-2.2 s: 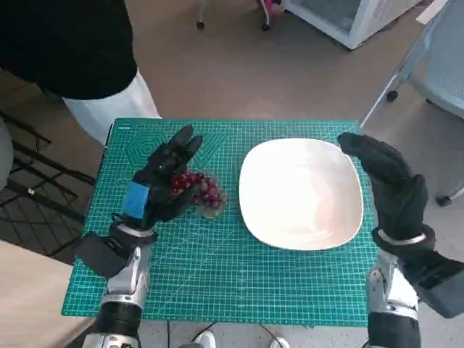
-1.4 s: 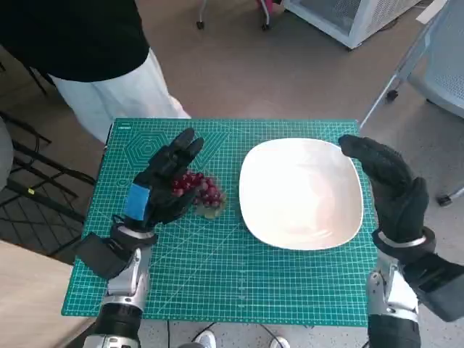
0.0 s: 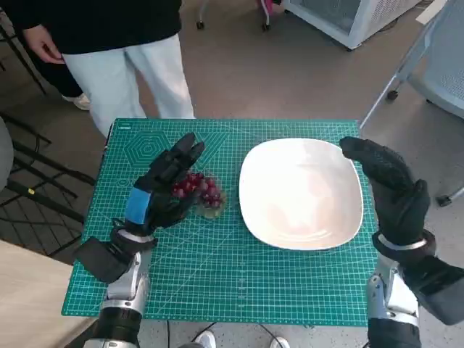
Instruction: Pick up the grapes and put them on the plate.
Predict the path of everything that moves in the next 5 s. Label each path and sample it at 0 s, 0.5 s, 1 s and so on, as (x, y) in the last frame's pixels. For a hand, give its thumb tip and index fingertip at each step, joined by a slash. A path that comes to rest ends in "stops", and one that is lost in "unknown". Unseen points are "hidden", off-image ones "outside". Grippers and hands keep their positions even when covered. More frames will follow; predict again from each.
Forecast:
left black-gloved robot hand: (199, 191)/(202, 144) (201, 197)/(203, 143) (194, 206)/(197, 138) (184, 207)/(189, 137) (186, 207)/(193, 142) (189, 207)/(196, 148) (191, 206)/(201, 153) (193, 205)/(205, 158) (195, 204)/(208, 161) (195, 203)/(208, 161) (196, 201)/(209, 162)

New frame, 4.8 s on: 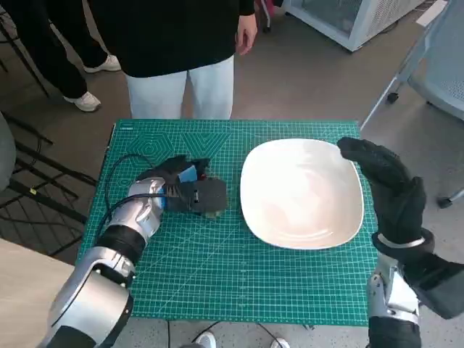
bunch of red grapes: (191, 191) (193, 188) (194, 187) (194, 187) (194, 187) (194, 186) (194, 181) (194, 176) (199, 172) (222, 173) (245, 174)
left black-gloved robot hand: (196, 203)/(209, 161) (198, 197)/(211, 163) (200, 193)/(213, 165) (201, 193)/(214, 166) (201, 193)/(214, 166) (201, 192)/(214, 164) (200, 189)/(213, 158) (199, 185)/(212, 152) (203, 183)/(216, 147) (225, 186)/(240, 147) (246, 188)/(263, 147)
right black-gloved robot hand: (417, 179)/(340, 143) (418, 178)/(341, 142) (419, 175)/(342, 139) (420, 173)/(342, 137) (419, 174)/(342, 137) (419, 174)/(342, 137) (420, 173)/(342, 136) (420, 173)/(342, 135) (421, 173)/(342, 135) (423, 173)/(343, 134) (426, 174)/(345, 134)

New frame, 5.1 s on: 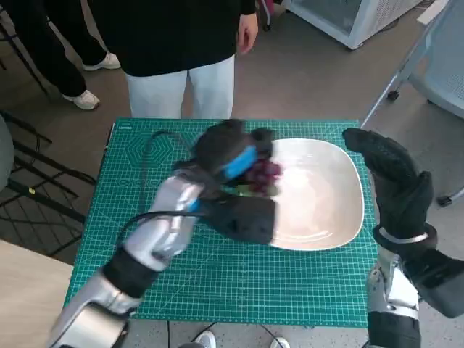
bunch of red grapes: (250, 174) (294, 180) (309, 185) (312, 185) (317, 184) (312, 194) (308, 197) stops
left black-gloved robot hand: (251, 189)/(268, 146) (295, 194)/(318, 150) (311, 196)/(335, 156) (314, 196)/(336, 156) (318, 196)/(339, 155) (319, 196)/(350, 146) (293, 179)/(312, 122) (245, 165)/(249, 112) (208, 161)/(203, 110) (195, 170)/(191, 116) (194, 172)/(190, 120)
right black-gloved robot hand: (426, 174)/(345, 133) (437, 179)/(353, 136) (445, 183)/(359, 138) (448, 185)/(362, 138) (447, 184)/(362, 138) (444, 183)/(360, 137) (444, 181)/(360, 136) (442, 182)/(358, 137) (440, 181)/(357, 136) (441, 178)/(357, 133) (437, 175)/(353, 132)

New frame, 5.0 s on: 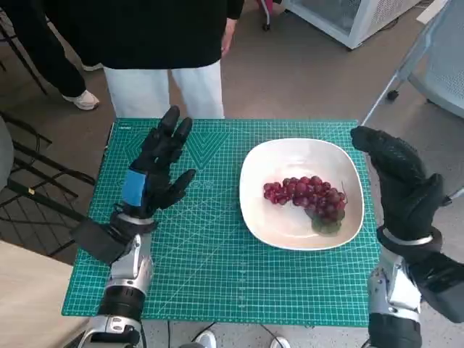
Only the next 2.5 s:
left black-gloved robot hand: (194, 172)/(190, 120) (192, 177)/(190, 126) (191, 183)/(190, 132) (190, 186)/(189, 135) (190, 187)/(186, 136) (191, 187)/(185, 137)
right black-gloved robot hand: (437, 175)/(353, 132) (436, 175)/(353, 132) (435, 175)/(352, 132) (431, 176)/(350, 134) (424, 177)/(346, 138) (419, 178)/(343, 141)

